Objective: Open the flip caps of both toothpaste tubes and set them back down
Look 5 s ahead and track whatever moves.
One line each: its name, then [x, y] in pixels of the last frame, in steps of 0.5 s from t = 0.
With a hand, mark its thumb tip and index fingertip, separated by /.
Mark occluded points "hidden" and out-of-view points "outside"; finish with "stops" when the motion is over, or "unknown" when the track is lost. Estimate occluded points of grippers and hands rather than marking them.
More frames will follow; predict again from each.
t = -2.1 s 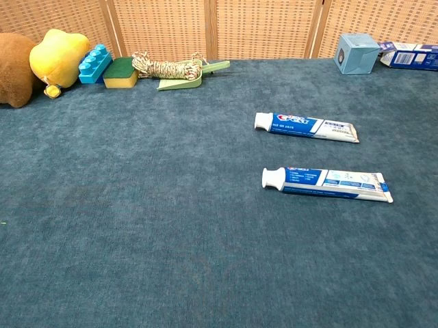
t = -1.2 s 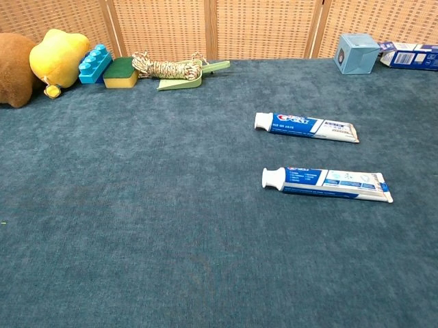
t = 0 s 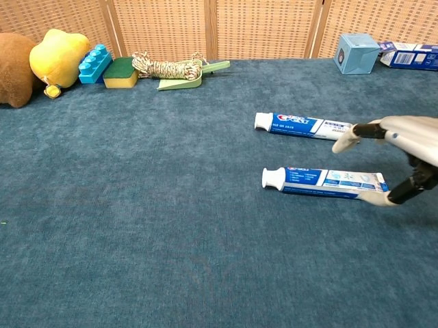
blue and white toothpaste tube: [327, 184] [327, 184] [327, 184] [327, 182] [324, 178] [313, 169] [317, 154] [323, 141] [294, 142] [272, 143] [268, 144]
left robot hand: outside outside outside outside outside outside outside [0, 99]/[8, 70] [81, 118]/[112, 69] [145, 124]/[174, 88] [166, 133]/[190, 103]
right robot hand: [360, 195]/[335, 150] [350, 197]/[327, 157] [342, 198]/[323, 166] [342, 193]/[326, 168] [340, 189]/[327, 165] [325, 177]/[318, 154] [330, 162]/[324, 137] [339, 150]/[332, 122] [312, 151]/[305, 121] [289, 152]/[283, 122] [285, 153]/[279, 123]

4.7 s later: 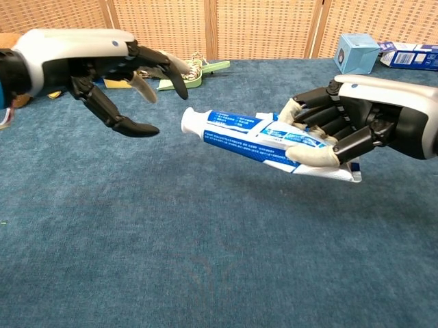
blue and white toothpaste tube: [270, 144] [266, 144] [265, 145] [265, 144] [266, 142] [265, 137] [275, 137] [277, 133] [275, 129] [281, 122] [278, 126]
left robot hand: [157, 131]/[185, 97] [173, 135]/[194, 107] [181, 136]/[196, 110] [185, 135]/[194, 111] [185, 133]/[189, 111] [183, 131]/[187, 108] [174, 127]/[166, 111] [167, 120]/[167, 103] [173, 129]/[179, 110] [171, 132]/[177, 113] [177, 134]/[184, 115]
right robot hand: [287, 152]/[281, 123] [284, 153]/[277, 123] [283, 153]/[276, 123] [283, 153]/[276, 122] [284, 149]/[278, 121] [285, 144]/[280, 117] [293, 140]/[290, 117] [294, 135]/[292, 112] [293, 132]/[290, 109] [300, 124]/[299, 102] [297, 128]/[295, 105]

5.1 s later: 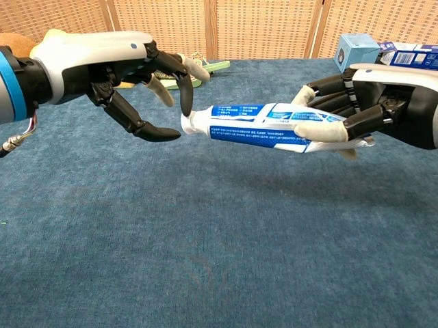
blue and white toothpaste tube: [276, 128] [282, 117] [284, 112] [293, 102] [339, 139] [373, 174] [370, 222] [368, 241] stops
left robot hand: [179, 135]/[186, 115] [172, 136]/[177, 117] [168, 131]/[168, 114] [163, 124]/[172, 104] [86, 71]/[96, 46] [0, 82]/[3, 56] outside outside outside outside outside
right robot hand: [296, 129]/[293, 107] [301, 119]/[299, 97] [304, 113]/[302, 90] [313, 103]/[309, 80] [353, 140]/[347, 118] [384, 163]/[367, 152] [403, 151]/[377, 134] [377, 130]/[352, 105] [330, 122]/[310, 91] [302, 127]/[287, 99] [300, 129]/[288, 103]

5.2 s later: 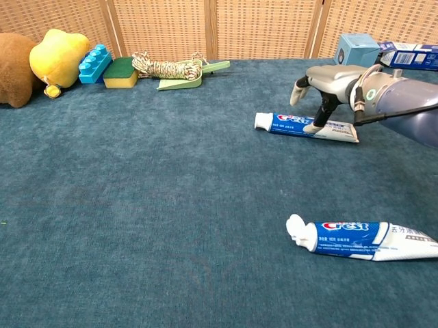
blue and white toothpaste tube: [307, 127] [307, 126] [311, 122] [313, 124] [312, 124] [320, 120] [322, 129] [309, 136] [292, 141] [281, 148] [269, 148]
left robot hand: outside outside outside outside outside outside outside [88, 104]/[118, 69] [142, 119]/[173, 87] [158, 123]/[188, 90] [170, 128]/[201, 96]
right robot hand: [305, 129]/[292, 103] [308, 131]/[297, 108] [309, 130]/[301, 110] [307, 131]/[302, 114] [298, 126]/[297, 108] [310, 120]/[309, 99] [312, 129]/[308, 105] [299, 137]/[294, 112] [283, 143]/[276, 116] [272, 151]/[265, 122] [260, 152]/[253, 122]

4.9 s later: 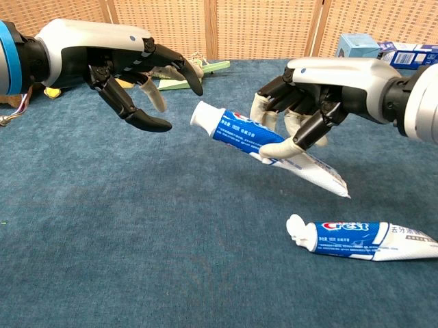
blue and white toothpaste tube: [270, 147] [265, 152] [258, 156] [254, 157] [254, 160] [257, 158] [259, 156] [263, 152] [265, 149] [262, 153] [248, 159]
left robot hand: [170, 126]/[201, 94] [172, 132]/[203, 100] [172, 132]/[206, 98] [176, 138]/[209, 104] [184, 138]/[207, 112] [185, 133]/[198, 114] [185, 129]/[194, 112] [177, 124]/[175, 113] [175, 123]/[183, 106] [172, 123]/[205, 87] [177, 127]/[213, 85]
right robot hand: [261, 151]/[254, 121] [255, 155]/[249, 125] [248, 159]/[242, 130] [244, 159]/[237, 131] [244, 162]/[237, 133] [246, 160]/[240, 131] [251, 158]/[245, 129] [259, 155]/[256, 129] [261, 151]/[258, 127] [258, 157]/[255, 131] [246, 164]/[244, 135]

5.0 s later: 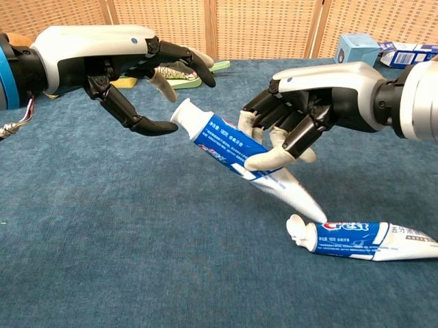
blue and white toothpaste tube: [248, 159] [245, 162] [244, 169] [248, 172] [240, 183] [272, 156] [323, 146] [344, 156] [333, 164] stops
left robot hand: [177, 127]/[213, 85] [179, 129]/[216, 87] [182, 129]/[219, 87] [174, 116]/[207, 77] [174, 113]/[209, 74] [127, 82]/[161, 38] [4, 68]/[39, 16] outside outside outside outside
right robot hand: [246, 164]/[244, 135] [244, 166]/[241, 136] [240, 172]/[237, 142] [240, 176]/[238, 144] [233, 186]/[229, 150] [266, 160]/[261, 130] [315, 150]/[309, 126] [338, 156]/[327, 133] [346, 142]/[326, 109] [378, 110]/[357, 76] outside

